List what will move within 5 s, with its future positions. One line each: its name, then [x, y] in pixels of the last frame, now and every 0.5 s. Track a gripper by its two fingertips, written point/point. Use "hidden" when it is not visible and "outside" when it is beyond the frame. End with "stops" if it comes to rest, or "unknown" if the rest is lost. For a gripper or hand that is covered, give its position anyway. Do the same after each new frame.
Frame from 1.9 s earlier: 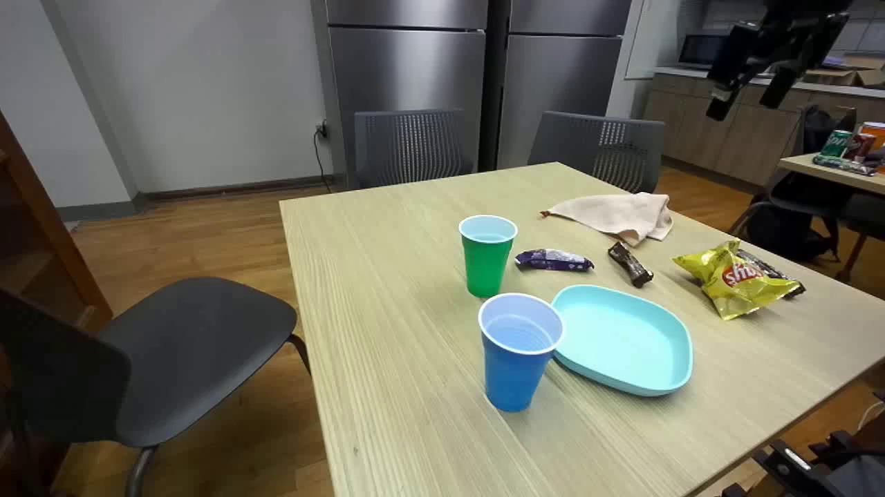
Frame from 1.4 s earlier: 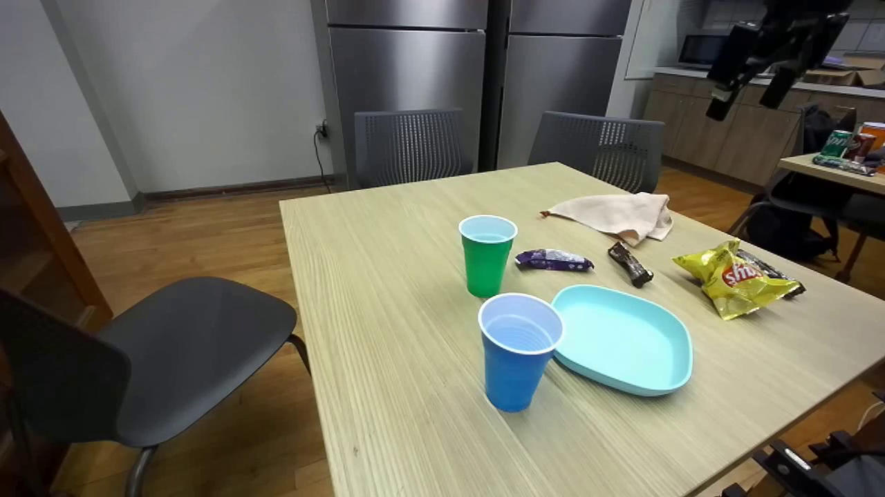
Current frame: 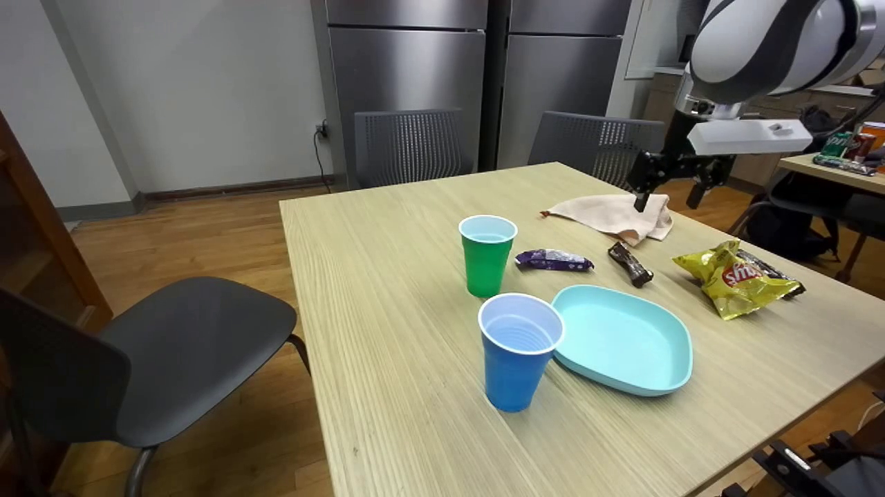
dark brown snack bar: [631, 264] [631, 264] [631, 264] [631, 264] [632, 263] [636, 257] [639, 241] [644, 231] [648, 232] [647, 256] [651, 290]
gripper: [688, 205]/[641, 210] [675, 239]/[629, 243] [660, 247]/[615, 252] [656, 254]/[612, 259] [650, 261]/[618, 266] [633, 263]/[627, 264] [637, 254]/[631, 255] [642, 228]/[636, 230] [643, 232]/[638, 235] [636, 258]/[633, 262] [640, 291]/[637, 296]

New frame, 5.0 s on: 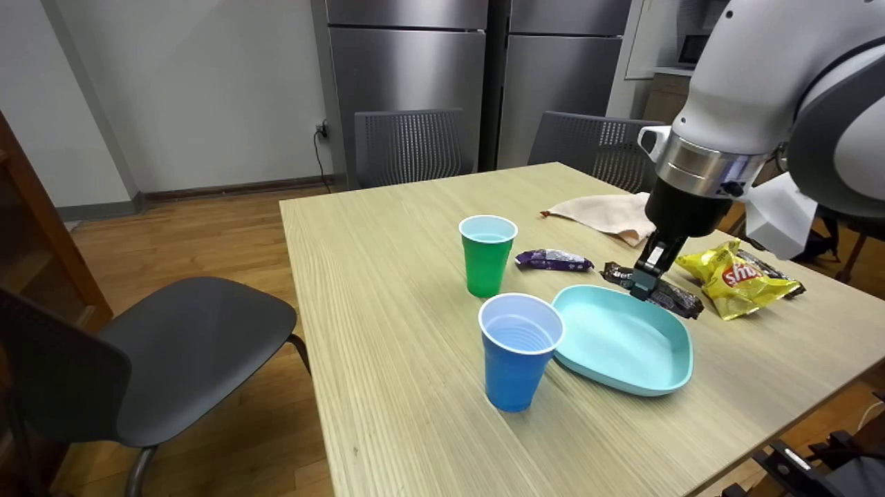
dark brown snack bar: [651, 290] [645, 304] [640, 318] [623, 344] [618, 354] stops
gripper: [640, 291]/[637, 296] [629, 312]/[627, 318] [625, 320]/[624, 326] [625, 314]/[622, 328] [632, 288]/[620, 325] [634, 256]/[615, 292] [634, 247]/[614, 281] [630, 246]/[607, 277] [604, 232]/[580, 260] [587, 218]/[572, 244] [567, 228]/[561, 255]

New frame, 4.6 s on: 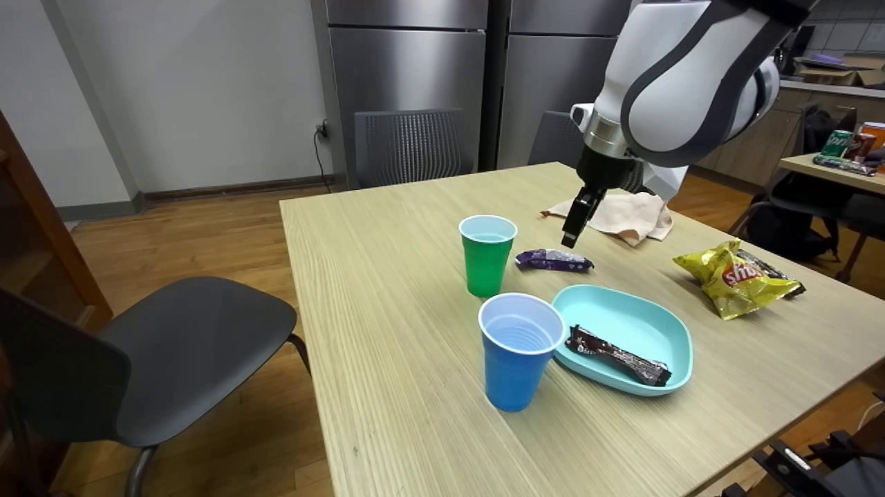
purple snack bar: [555, 261] [555, 261] [555, 260] [555, 257] [556, 254] [565, 247] [581, 245] [599, 258] [617, 282] [612, 305] [610, 317]
gripper: [582, 218]/[569, 245] [567, 231]/[562, 258] [564, 244]/[563, 272] [561, 255]/[561, 273] [561, 258]/[561, 264] [564, 240]/[562, 245] [582, 242]/[580, 246] [607, 255]/[604, 259] [622, 283]/[619, 287] [617, 305]/[614, 310] [616, 321]/[614, 327]

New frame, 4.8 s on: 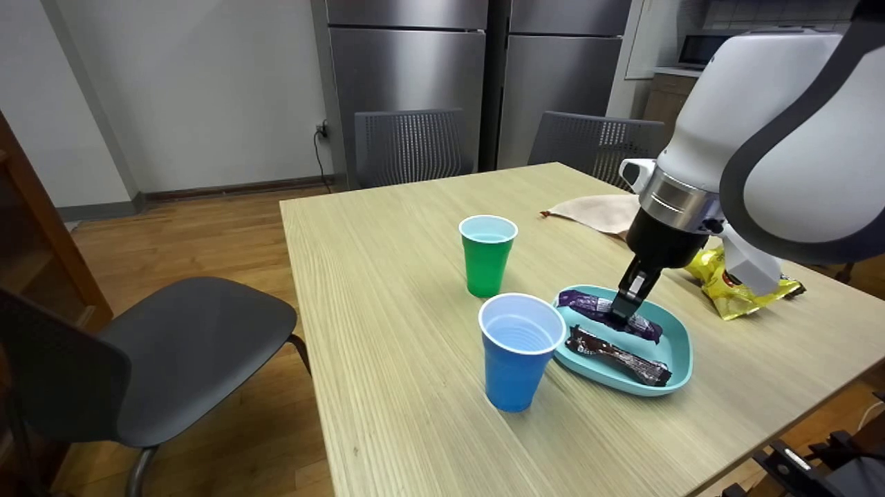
gripper: [616, 315]/[613, 321] [619, 318]/[614, 332] [632, 273]/[611, 301] [681, 226]/[646, 245] [720, 217]/[676, 230] [720, 217]/[676, 229] [723, 218]/[679, 230] [772, 215]/[724, 223] [793, 198]/[747, 203] [799, 205]/[759, 213] [798, 224]/[759, 233]

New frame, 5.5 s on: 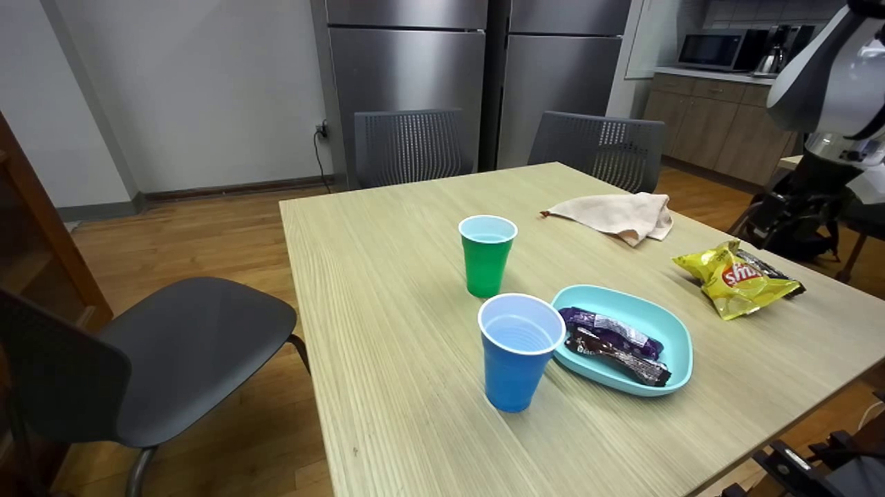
black snack bar: [766, 272] [766, 272] [766, 272] [766, 272] [767, 271] [772, 269] [770, 265] [779, 237] [784, 210] [749, 210] [707, 232]
gripper: [799, 239]/[760, 247] [803, 253]/[766, 262] [805, 263]/[769, 272] [797, 264]/[760, 272] [791, 266]/[755, 273] [775, 270]/[759, 274] [769, 269]/[763, 270] [778, 241]/[772, 243] [782, 211]/[777, 213] [744, 209]/[740, 212] [699, 232]/[698, 235]

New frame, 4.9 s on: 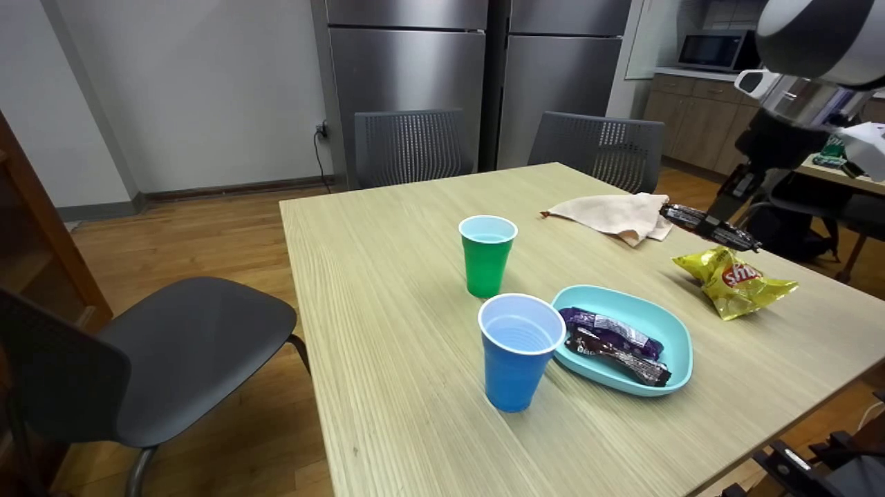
black snack bar: [709, 228] [693, 256] [677, 283] [660, 301] [646, 314] [640, 320] stops
gripper: [704, 229]/[702, 232] [682, 252]/[682, 256] [671, 285]/[671, 290] [648, 303]/[648, 308] [640, 311]/[640, 317] [631, 283]/[628, 309] [652, 226]/[641, 254] [698, 188]/[668, 204] [708, 184]/[674, 198] [708, 185]/[673, 199] [684, 211]/[645, 220]

